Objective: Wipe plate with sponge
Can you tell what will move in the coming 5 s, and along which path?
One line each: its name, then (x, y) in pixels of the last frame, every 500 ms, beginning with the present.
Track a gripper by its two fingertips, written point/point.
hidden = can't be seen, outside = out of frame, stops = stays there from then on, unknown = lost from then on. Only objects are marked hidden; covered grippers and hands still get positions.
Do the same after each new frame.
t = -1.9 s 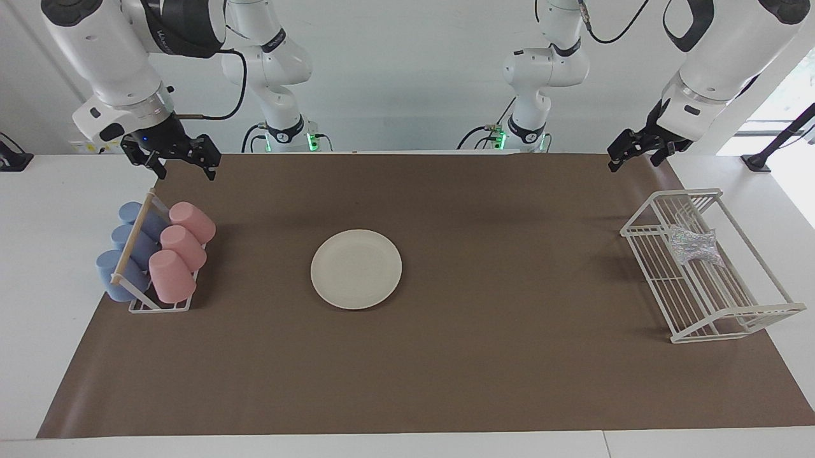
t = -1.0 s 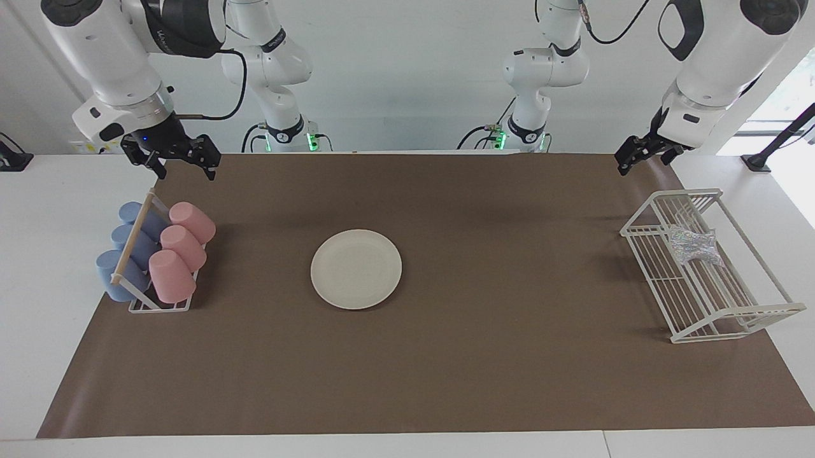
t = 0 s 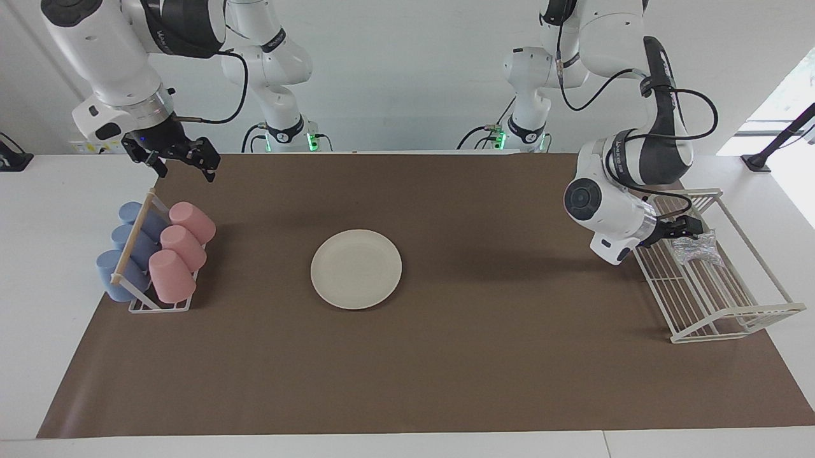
silver mesh sponge: (695, 247) (696, 248) (699, 247) (693, 238) (626, 214) (574, 197) (526, 185) (482, 169) (442, 158) stops
robot's left gripper: (652, 245)/(695, 236) (665, 248)/(700, 241) (684, 245)/(685, 244) (683, 234)/(685, 234) (625, 207)/(626, 206) (583, 190)/(584, 190) (532, 173)/(532, 173) (484, 155)/(484, 155) (459, 150)/(459, 151) stops
robot's right gripper: (165, 174)/(210, 179) (176, 168)/(210, 187) (194, 163)/(213, 190) (200, 159)/(212, 190) (221, 154)/(226, 187) (277, 146)/(281, 179) (314, 144)/(317, 175) (344, 139)/(346, 169) (362, 139)/(366, 168) (401, 138)/(409, 169) (422, 135)/(431, 165)

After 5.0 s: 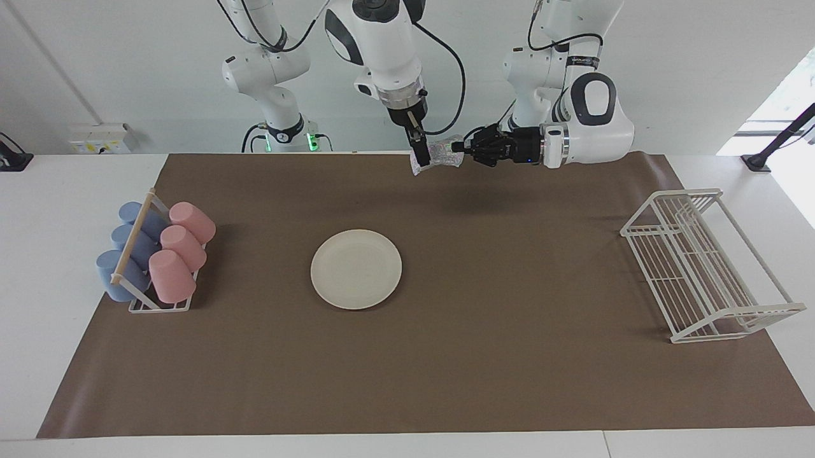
silver mesh sponge: (437, 155) (436, 155) (436, 156) (433, 160) (416, 184) (391, 235) (376, 257) (353, 266) (374, 258) (348, 268) (370, 259)
robot's left gripper: (454, 148)/(454, 149) (454, 147)/(454, 149) (454, 147)/(454, 148) (452, 145)/(452, 149) (458, 136)/(458, 157) (461, 144)/(469, 163) (486, 160)/(506, 173) (527, 173)/(555, 180) (531, 177)/(561, 180) stops
robot's right gripper: (422, 136)/(431, 165) (431, 136)/(438, 165) (433, 149)/(436, 161) (431, 158)/(431, 161) (416, 178)/(417, 181) (383, 242)/(384, 244) (370, 260)/(371, 262) (344, 270)/(345, 272) (371, 258)/(372, 261) (341, 271)/(343, 273) (366, 260)/(367, 263)

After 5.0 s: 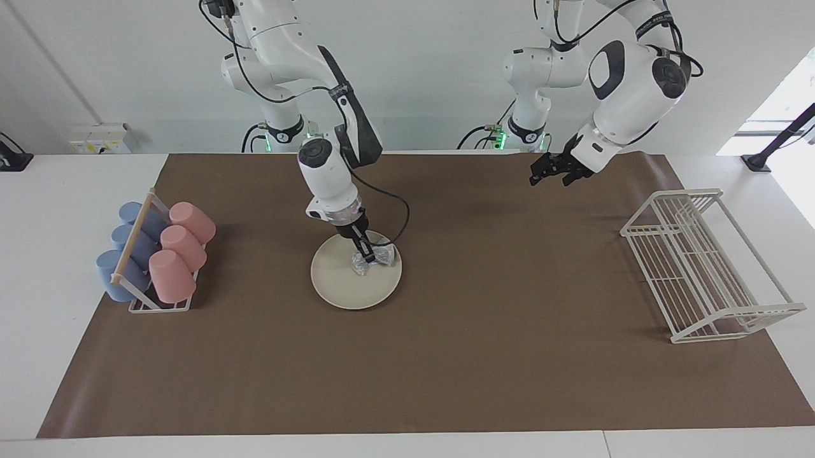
silver mesh sponge: (373, 258) (381, 250) (402, 212) (412, 169) (420, 132) (422, 151) stops
robot's left gripper: (533, 183)/(564, 183) (534, 183)/(565, 183) (524, 181)/(551, 181) (505, 168)/(519, 173) (491, 154)/(496, 162) (463, 138)/(468, 154) (460, 142)/(464, 164) (433, 136)/(438, 156) (434, 144)/(435, 148) stops
robot's right gripper: (369, 259)/(370, 262) (374, 256)/(375, 258) (398, 213)/(399, 216) (407, 146)/(408, 149) (424, 132)/(424, 135) (419, 151)/(420, 154) (419, 151)/(420, 154) (419, 151)/(420, 154) (419, 152)/(420, 154) (414, 143)/(418, 156) (345, 135)/(367, 160)

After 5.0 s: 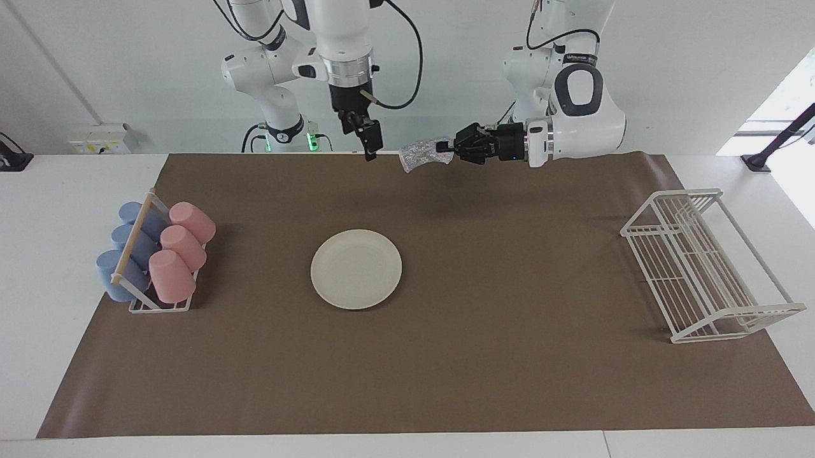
silver mesh sponge: (427, 154) (452, 170) (498, 188) (555, 187) (623, 189) (687, 185) (712, 214) (697, 234) (692, 234) stops
robot's left gripper: (439, 149)/(440, 150) (462, 162)/(463, 163) (508, 184)/(510, 184) (565, 177)/(567, 177) (623, 176)/(625, 175) (684, 170)/(686, 169) (707, 208)/(709, 207) (689, 224)/(691, 223) (685, 228)/(687, 226) (661, 239)/(696, 215) (652, 233)/(684, 207)
robot's right gripper: (337, 136)/(360, 160) (234, 169)/(272, 181) (187, 178)/(232, 180) (177, 177)/(222, 176) stops

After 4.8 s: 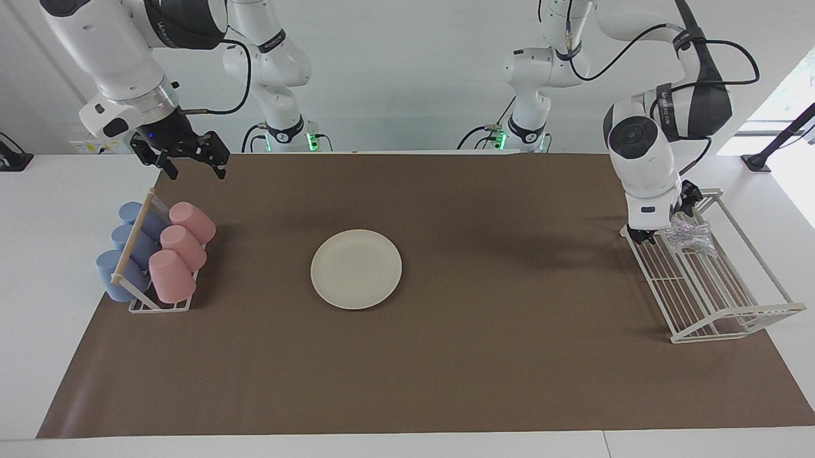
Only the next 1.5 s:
robot's left gripper: (654, 240)/(689, 214) (648, 211)/(678, 185) (616, 174)/(651, 162) (617, 165)/(653, 157)

